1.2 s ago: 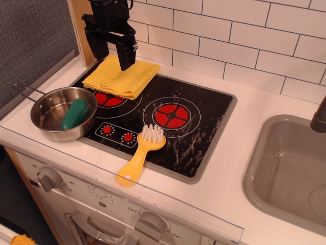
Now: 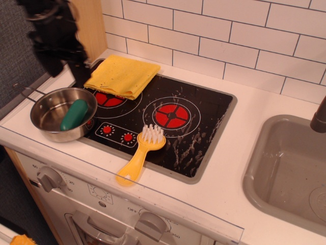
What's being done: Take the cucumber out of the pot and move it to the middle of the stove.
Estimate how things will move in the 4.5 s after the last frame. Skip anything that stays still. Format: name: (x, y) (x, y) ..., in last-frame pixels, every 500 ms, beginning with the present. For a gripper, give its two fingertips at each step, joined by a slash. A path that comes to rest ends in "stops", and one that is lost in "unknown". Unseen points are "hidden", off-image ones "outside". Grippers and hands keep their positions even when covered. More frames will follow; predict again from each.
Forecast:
green toy cucumber: (74, 115) (72, 117) (70, 118) (97, 103) (142, 79) (157, 109) (154, 108) stops
black robot gripper: (55, 75)/(83, 84) (50, 97)/(77, 106) (55, 117)/(77, 126) (84, 103)/(102, 111) (128, 80)/(144, 86) (145, 113)/(163, 121) (139, 104)/(161, 115) (130, 84)/(160, 98) stops

